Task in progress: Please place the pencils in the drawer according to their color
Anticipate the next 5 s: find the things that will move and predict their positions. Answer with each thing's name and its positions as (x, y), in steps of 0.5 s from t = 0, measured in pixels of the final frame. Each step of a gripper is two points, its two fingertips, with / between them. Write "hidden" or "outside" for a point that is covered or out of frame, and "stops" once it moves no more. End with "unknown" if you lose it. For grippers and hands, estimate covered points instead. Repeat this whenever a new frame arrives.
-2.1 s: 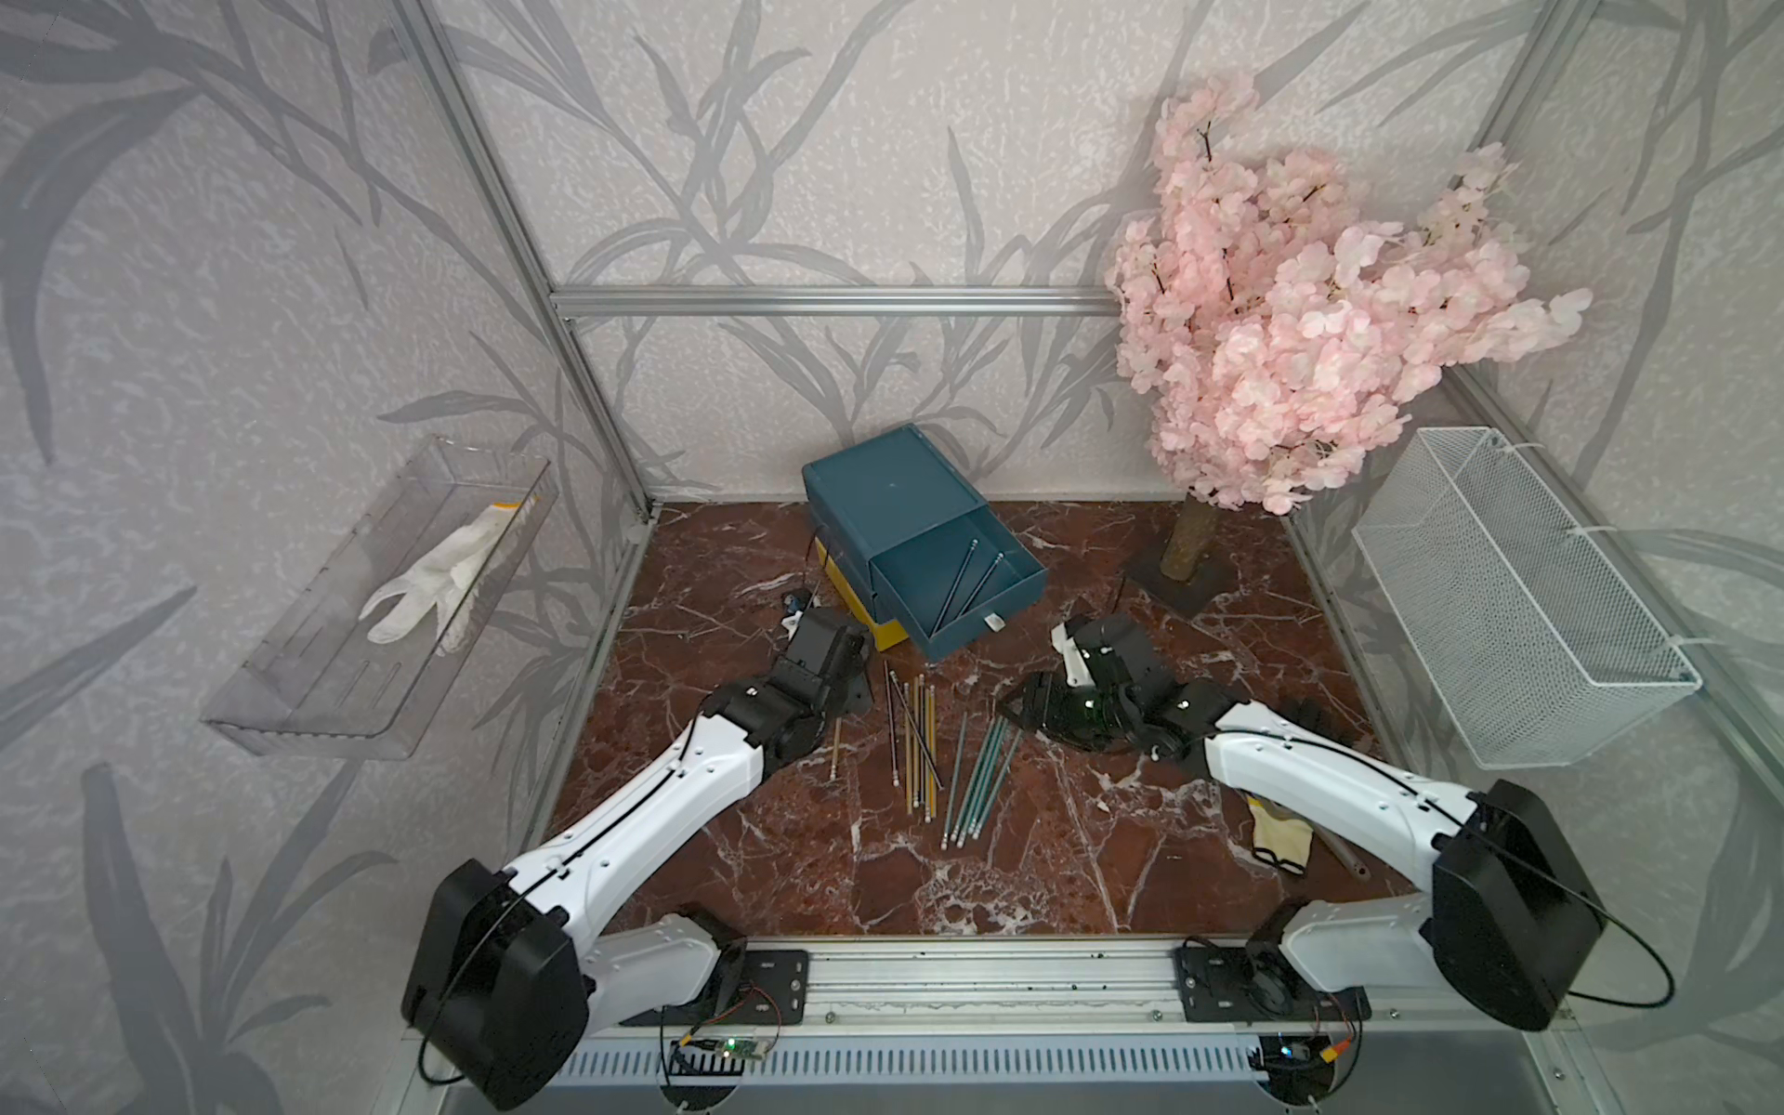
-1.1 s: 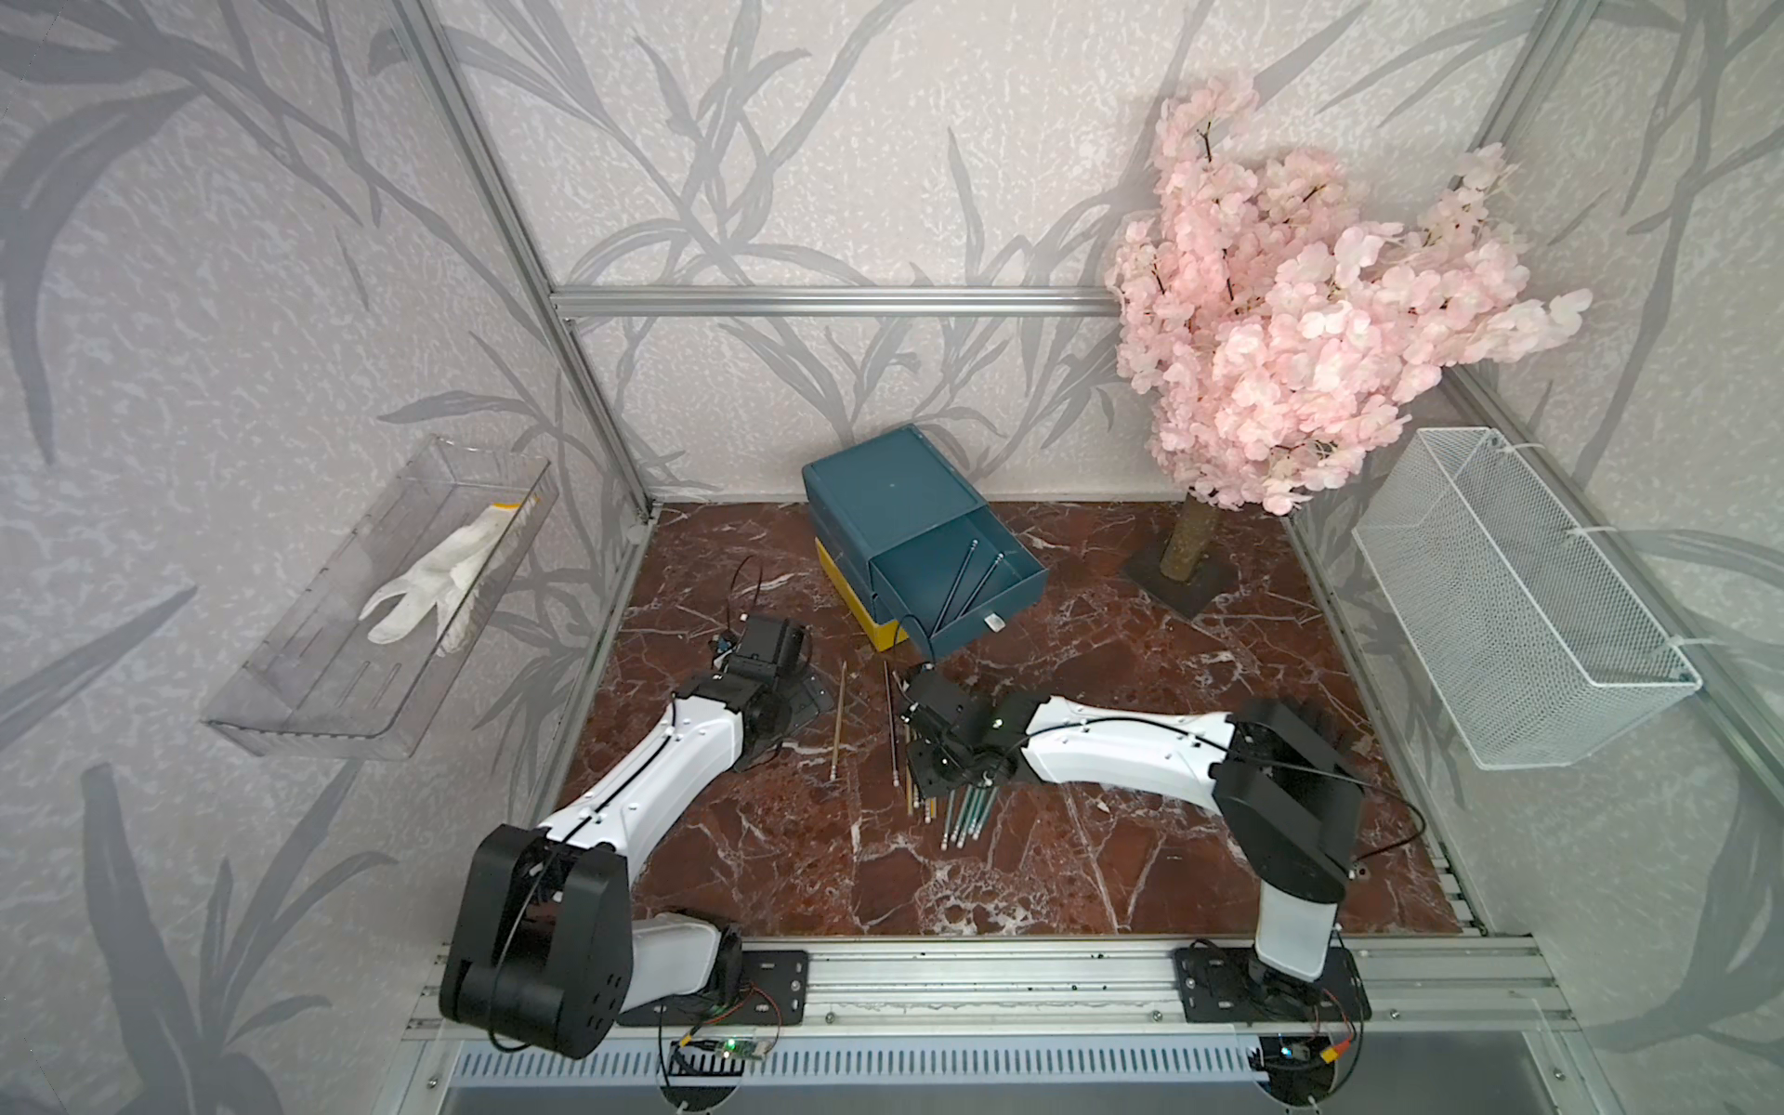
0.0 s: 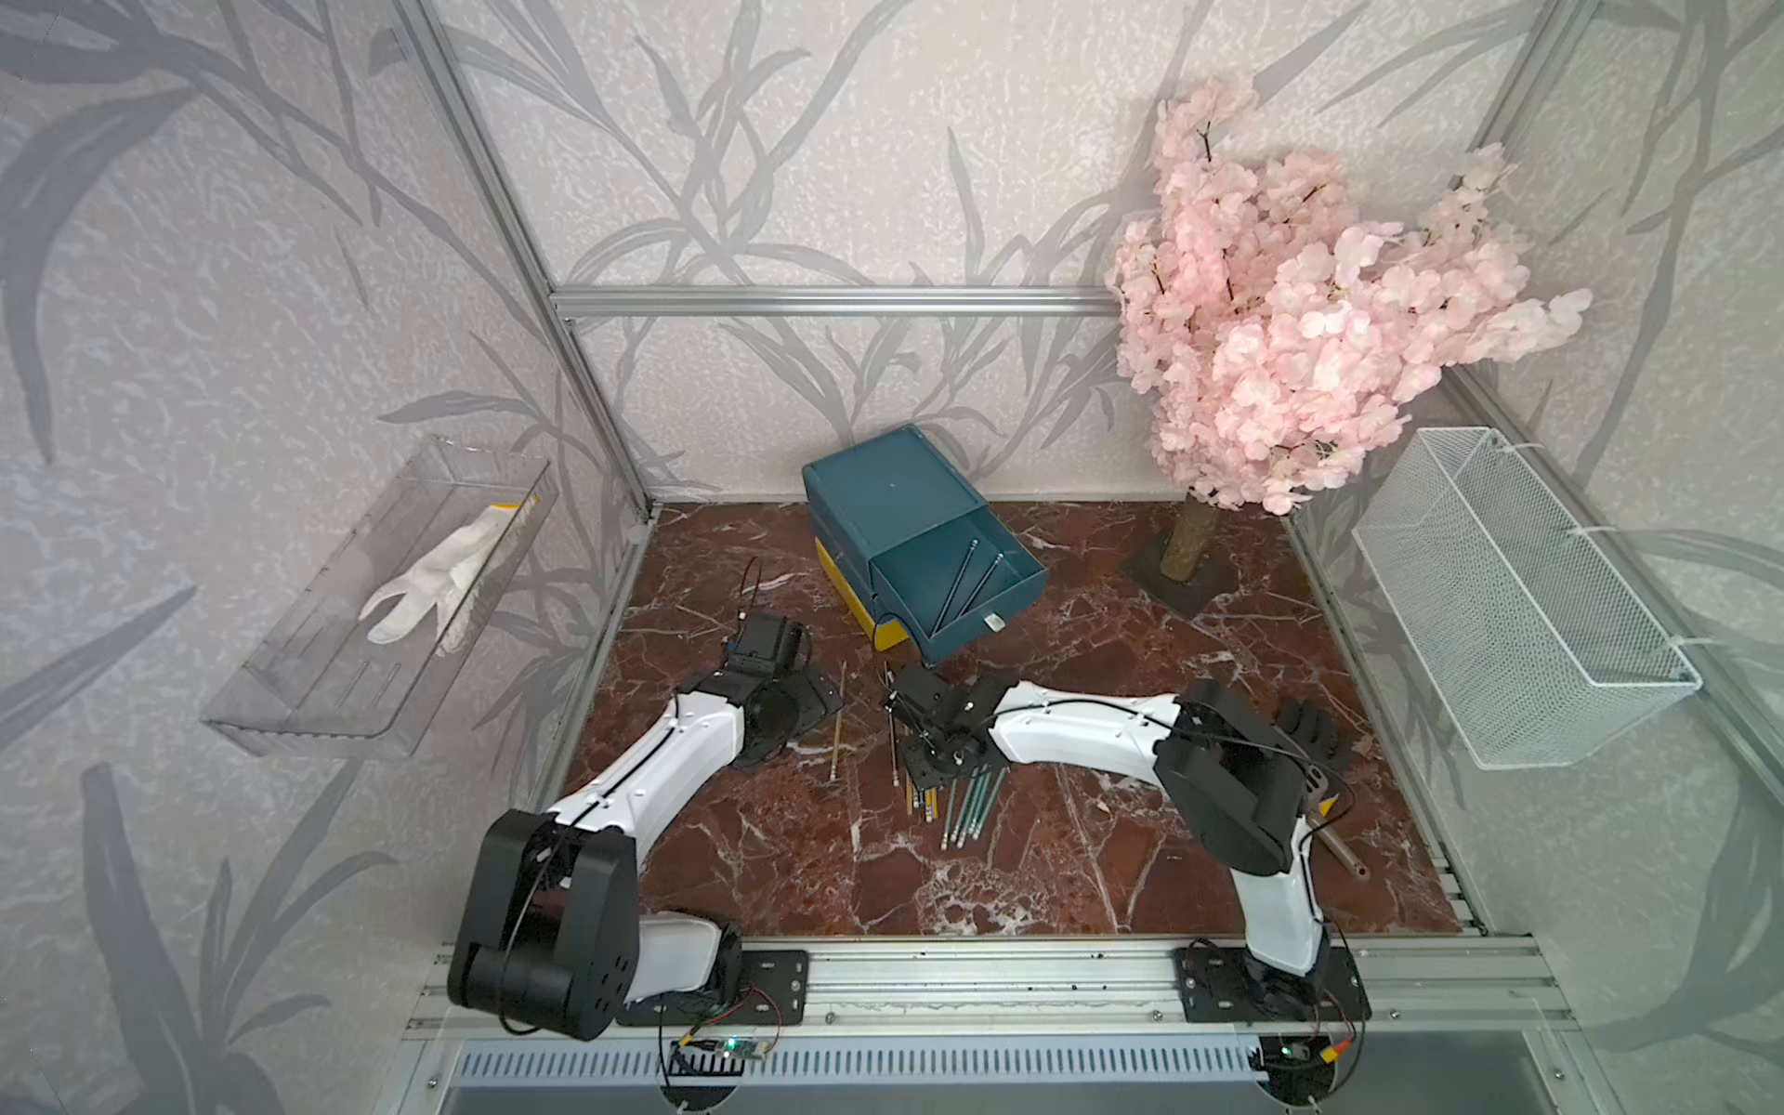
dark blue pencil: (914, 733) (908, 735) (898, 734) (854, 762) (792, 811) (775, 811) (775, 811) (775, 811) (775, 811) (777, 808) (788, 801)
robot's left gripper: (767, 742)/(826, 700) (767, 742)/(826, 700) (766, 729)/(824, 684) (804, 712)/(851, 664) (855, 719)/(879, 685) (820, 732)/(862, 687) (744, 768)/(791, 707) (705, 743)/(745, 678) stops
robot's right gripper: (926, 764)/(931, 762) (929, 770)/(934, 769) (922, 785)/(927, 784) (908, 781)/(913, 779) (890, 782)/(892, 782) (877, 786)/(908, 777) (862, 794)/(893, 763) (836, 825)/(860, 786) (829, 819)/(849, 780) (836, 820)/(844, 799) (841, 817)/(842, 813)

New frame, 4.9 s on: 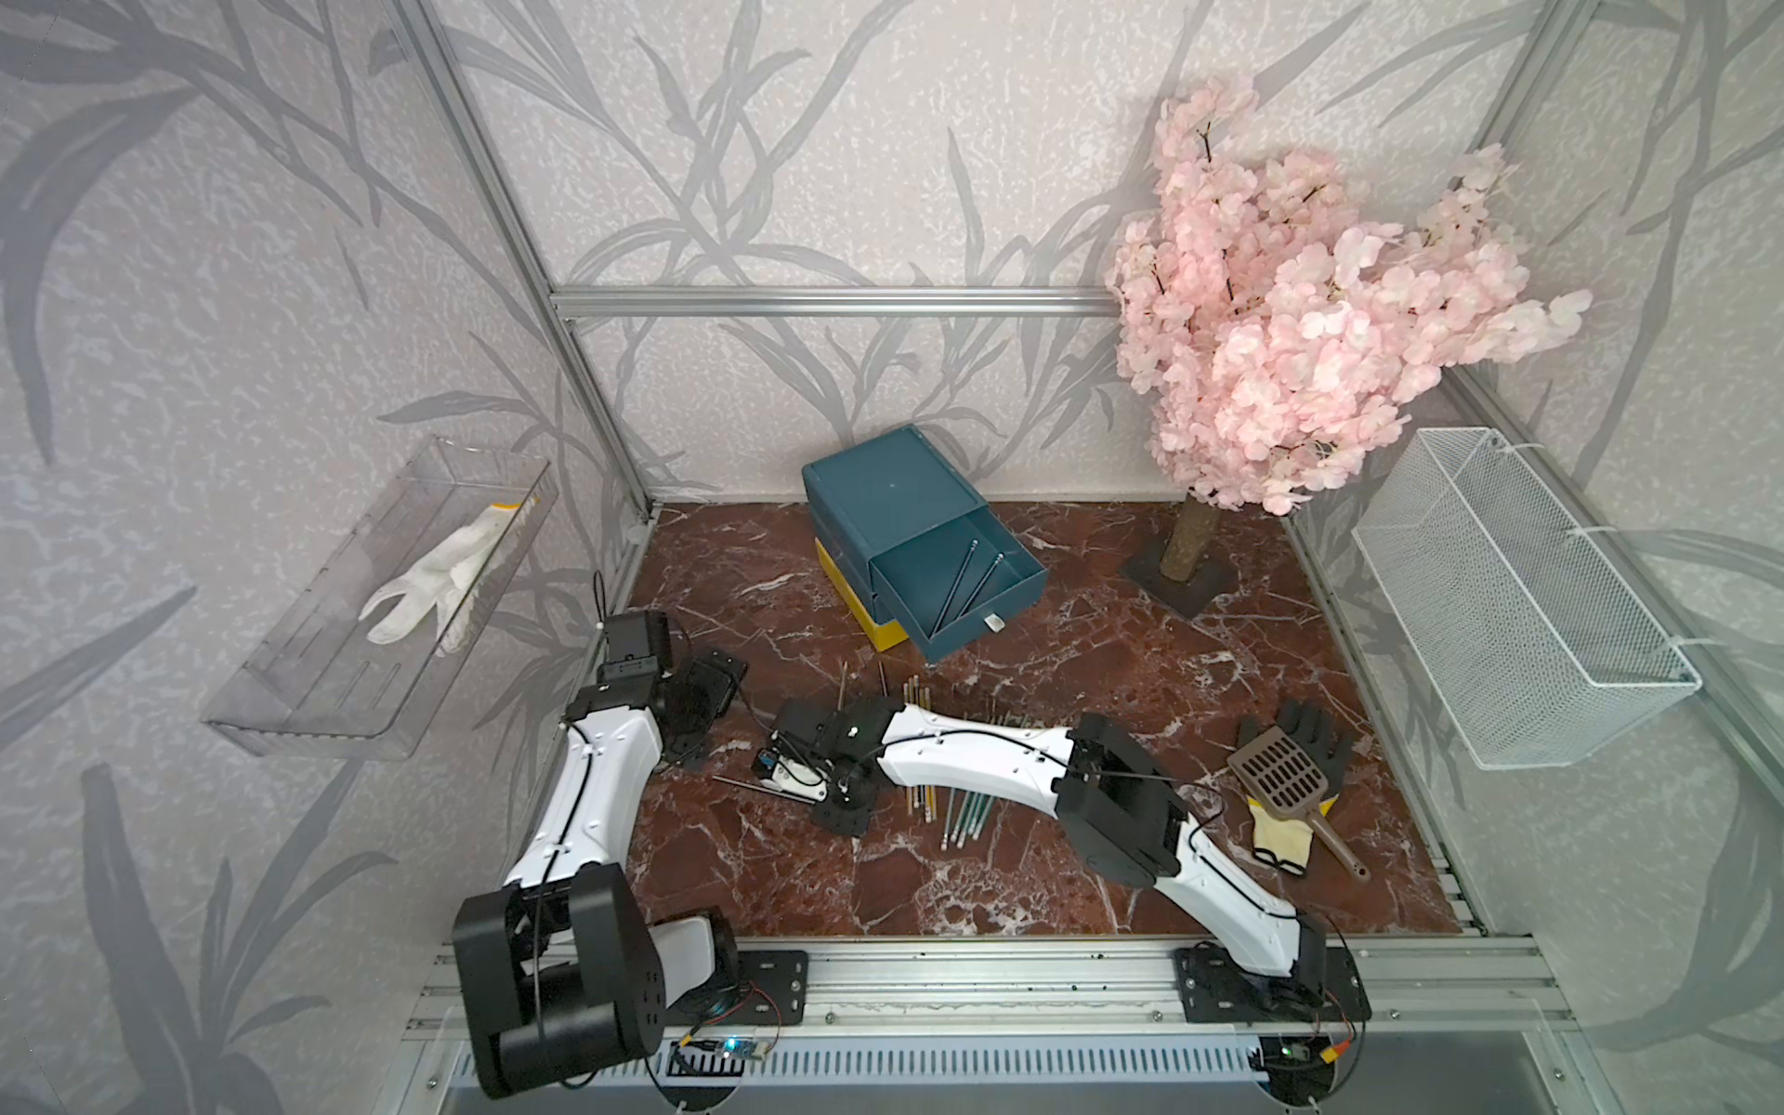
dark blue pencil: (783, 797) (806, 814) (812, 835) (814, 837) (825, 838) (832, 839) (838, 841) (843, 843) (849, 845) stops
robot's left gripper: (711, 739)/(742, 671) (707, 701)/(738, 634) (706, 682)/(740, 618) (700, 700)/(734, 636) (689, 702)/(718, 636) (691, 700)/(720, 634) (711, 718)/(741, 652) (711, 742)/(741, 675) (707, 741)/(735, 673) stops
robot's right gripper: (839, 815)/(840, 811) (874, 837)/(875, 834) (888, 838)/(897, 811) (845, 865)/(855, 822) (836, 841)/(837, 836) (849, 842)/(849, 840) (861, 837)/(876, 797) (833, 851)/(845, 811) (833, 847)/(834, 844) (841, 844)/(842, 842) (884, 866)/(894, 835)

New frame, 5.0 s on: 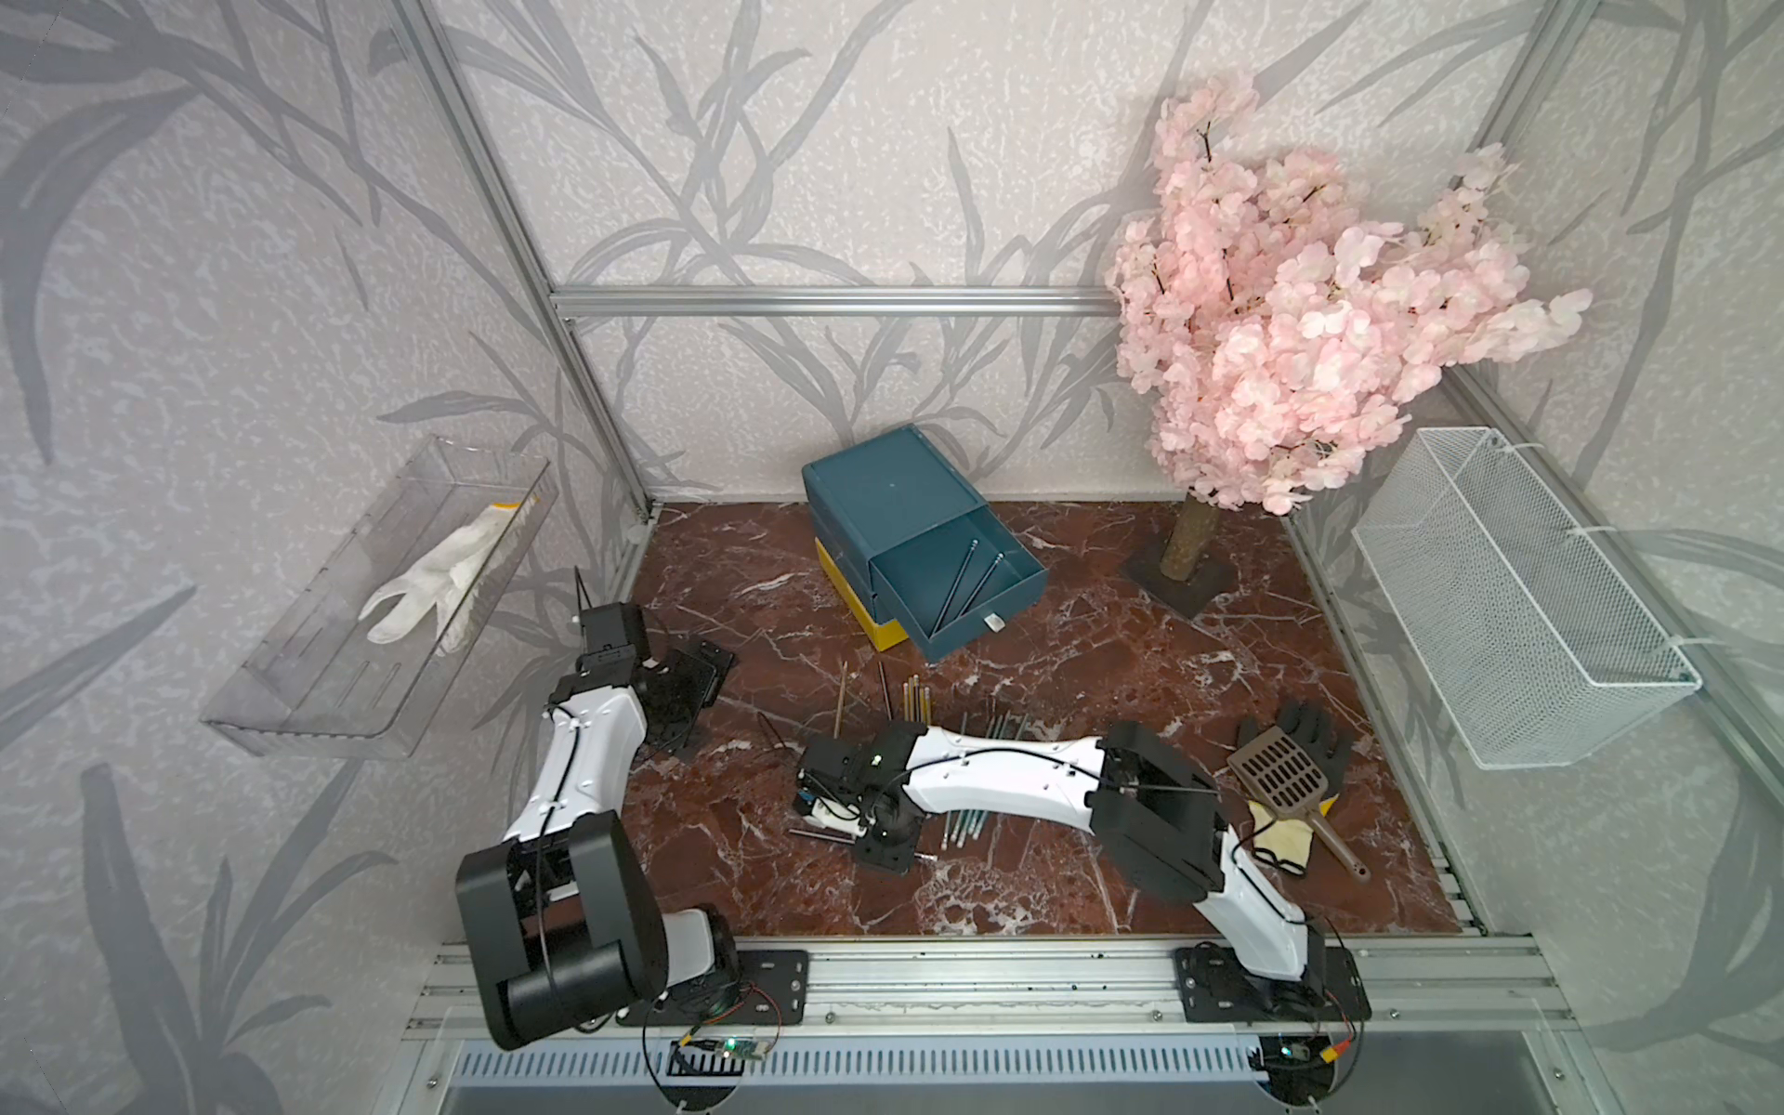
dark blue pencil: (861, 845) (862, 841) (861, 836) (870, 778) (907, 646) (943, 536) (962, 525) (937, 555) (942, 580) stops
robot's left gripper: (709, 728)/(738, 661) (711, 727)/(740, 660) (713, 726)/(741, 660) (711, 716)/(740, 650) (700, 641)/(729, 576) (747, 630)/(783, 570) (758, 630)/(797, 572) (760, 632)/(800, 574) (760, 631)/(800, 574) (766, 652)/(815, 601) (814, 768)/(879, 734)
robot's right gripper: (884, 866)/(894, 835) (901, 859)/(902, 855) (903, 866)/(904, 861) (896, 845)/(898, 840) (902, 727)/(905, 723) (953, 564)/(957, 563) (962, 557)/(965, 559) (936, 586)/(939, 588) (916, 572)/(944, 583) (985, 553)/(1018, 566) (1019, 696)/(1056, 702)

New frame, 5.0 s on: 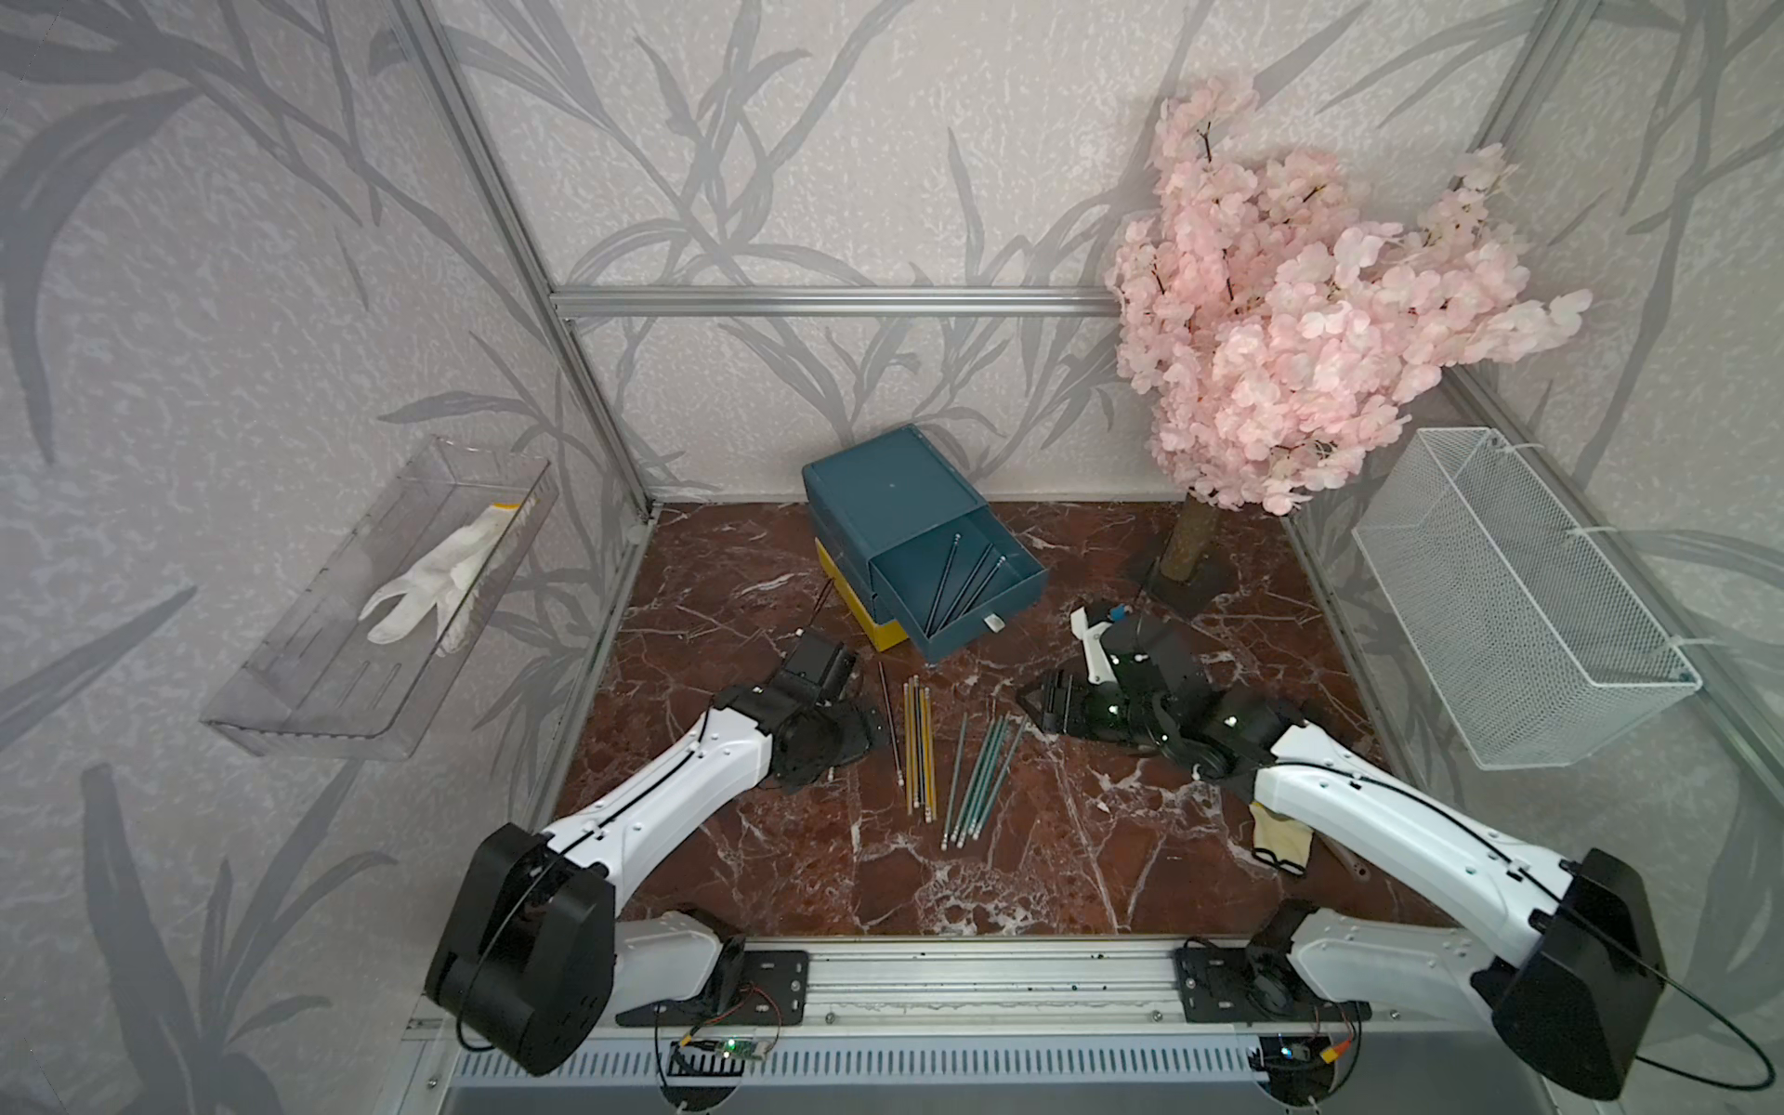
dark blue pencil: (892, 728) (892, 728) (892, 728) (887, 728) (879, 729) (884, 739) (842, 725) (861, 577) (925, 567) (955, 578) (956, 585)
robot's left gripper: (814, 768)/(879, 734) (842, 761)/(891, 743) (857, 758)/(901, 744) (862, 752)/(897, 743) (870, 752)/(884, 749) (882, 760)/(885, 759) (826, 720)/(829, 719) (855, 564)/(859, 563) (943, 542)/(946, 542) (949, 589)/(951, 589) (922, 575)/(976, 588)
robot's right gripper: (1019, 696)/(1056, 702) (1027, 719)/(1064, 725) (1027, 719)/(1064, 724) (1027, 719)/(1064, 723) (1027, 718)/(1064, 721) (1021, 708)/(1059, 712) (1012, 695)/(1048, 701) (1004, 667)/(1038, 678) (1008, 656)/(1040, 669) stops

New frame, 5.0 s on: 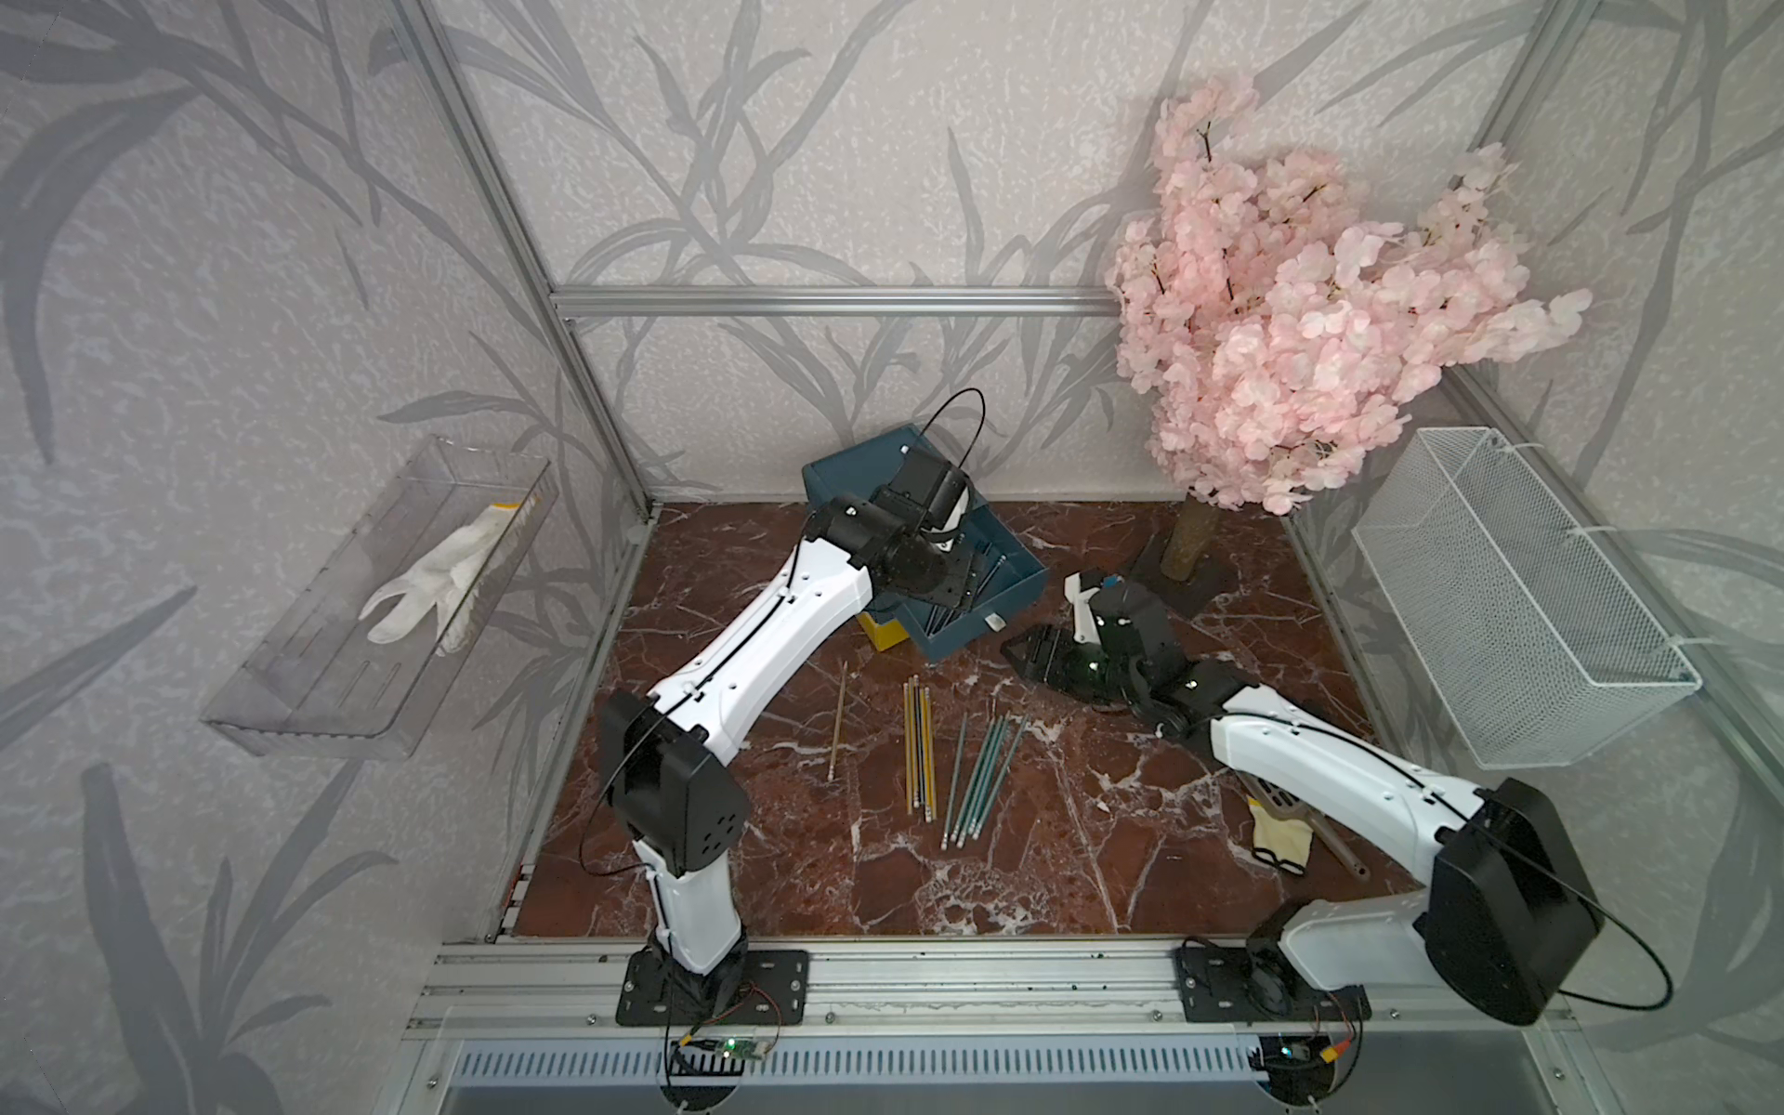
yellow pencil: (909, 747) (909, 747) (909, 747) (909, 747) (900, 747) (859, 745) (833, 744) stops
robot's left gripper: (922, 575)/(976, 588) (840, 632)/(913, 627) (872, 752)/(910, 745) (924, 740)/(926, 739) (927, 746)/(928, 746) (895, 759)/(896, 758) (873, 744)/(905, 740) (885, 753)/(916, 750) stops
robot's right gripper: (1003, 647)/(1035, 661) (1010, 660)/(1041, 674) (1020, 716)/(1054, 728) stops

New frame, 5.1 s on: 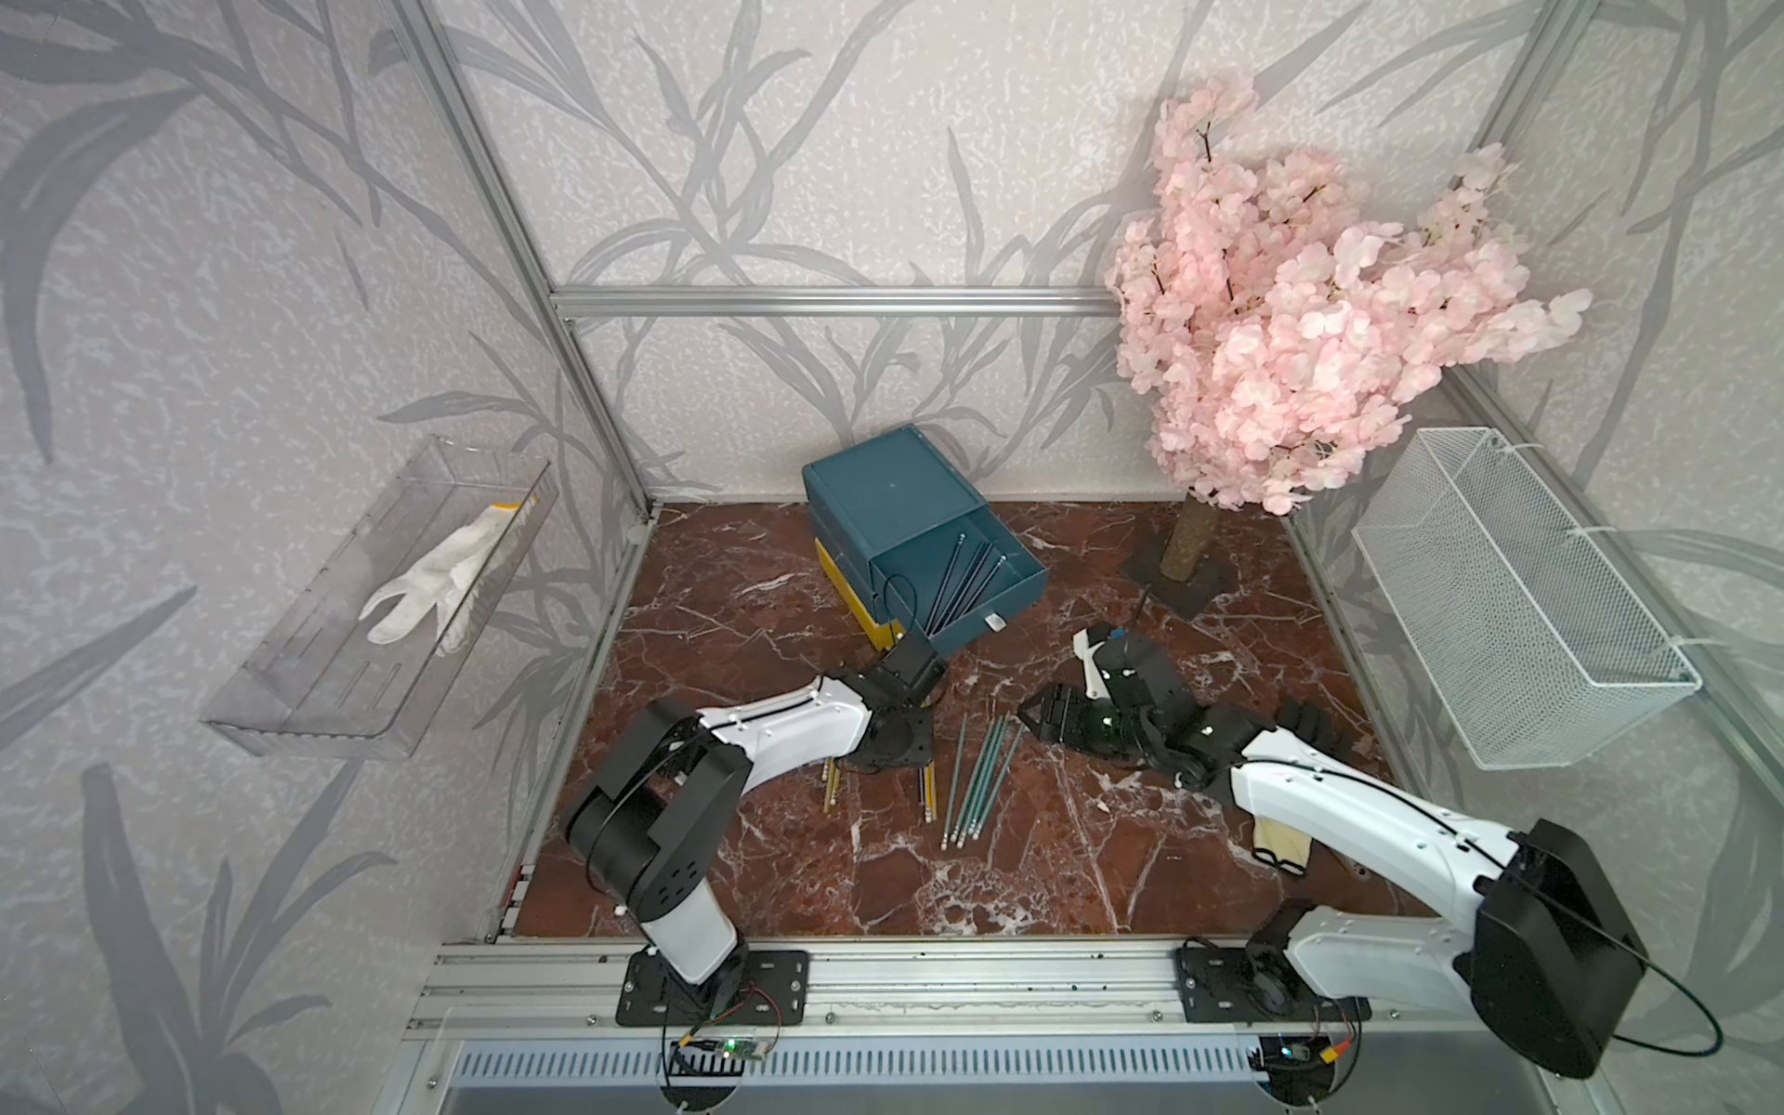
dark blue pencil: (920, 741) (907, 741) (894, 743) (886, 753) (885, 684) (886, 602) (909, 572) (948, 577) stops
robot's left gripper: (890, 752)/(920, 750) (893, 751)/(908, 751) (886, 755)/(895, 755) (886, 759)/(890, 759) (847, 742)/(850, 741) (842, 602)/(846, 602) (929, 524)/(932, 524) (955, 566)/(958, 566) (921, 512)/(986, 513) (808, 490)/(873, 480) (815, 519)/(877, 510)
robot's right gripper: (1018, 712)/(1053, 724) (1018, 712)/(1053, 723) (1019, 711)/(1054, 722) (1017, 706)/(1052, 718) (1015, 704)/(1050, 715) (1018, 676)/(1051, 691) (1019, 661)/(1050, 678) (1020, 656)/(1051, 675) (1019, 642)/(1049, 661) (1015, 642)/(1022, 647) (967, 587)/(969, 589)

